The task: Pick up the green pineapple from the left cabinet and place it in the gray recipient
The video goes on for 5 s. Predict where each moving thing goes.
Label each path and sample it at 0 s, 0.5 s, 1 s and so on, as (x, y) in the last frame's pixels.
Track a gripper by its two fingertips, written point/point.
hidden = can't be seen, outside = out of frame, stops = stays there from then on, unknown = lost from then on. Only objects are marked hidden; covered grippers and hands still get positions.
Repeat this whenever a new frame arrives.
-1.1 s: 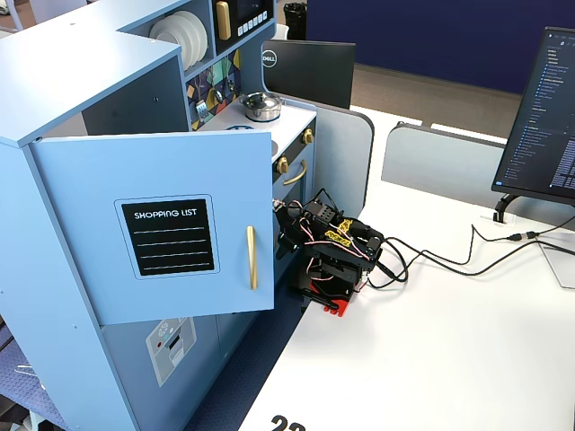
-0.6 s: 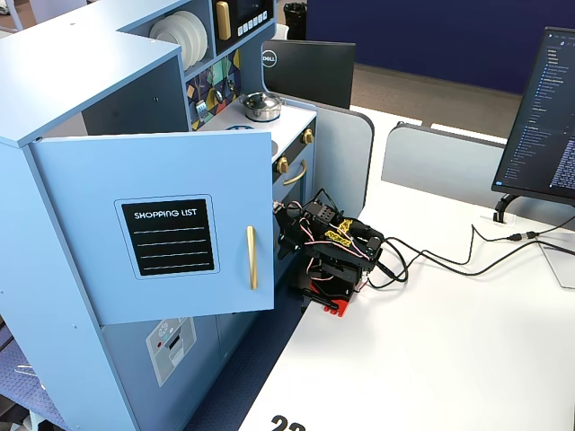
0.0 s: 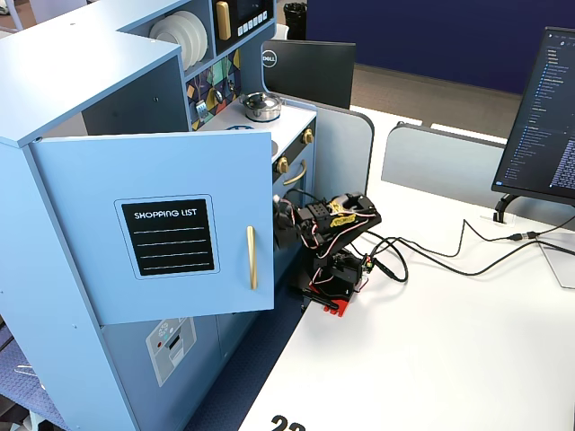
green toy pineapple: hidden hidden hidden hidden hidden hidden (245, 112) (212, 127) hidden hidden hidden
black robot gripper: (250, 246)/(257, 253) (229, 230)/(230, 247) (209, 223)/(207, 244) (196, 223)/(193, 242) (192, 218)/(189, 232) (211, 175)/(207, 186) (230, 132)/(225, 141) (205, 130)/(201, 140) (208, 135)/(203, 152) (231, 172)/(229, 187) (253, 231)/(256, 238)

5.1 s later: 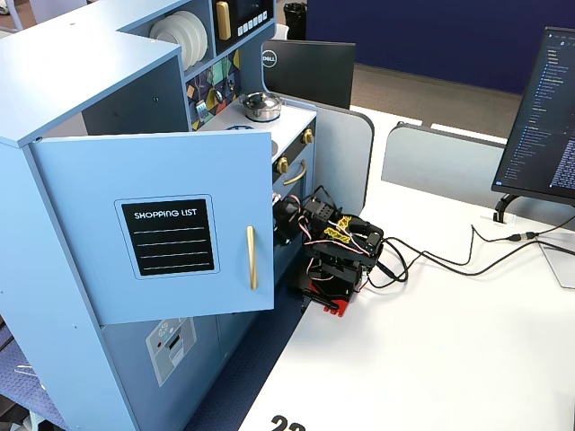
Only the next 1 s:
black robot gripper: (257, 242)/(261, 248) (279, 260)/(283, 259) (277, 261)/(280, 260)

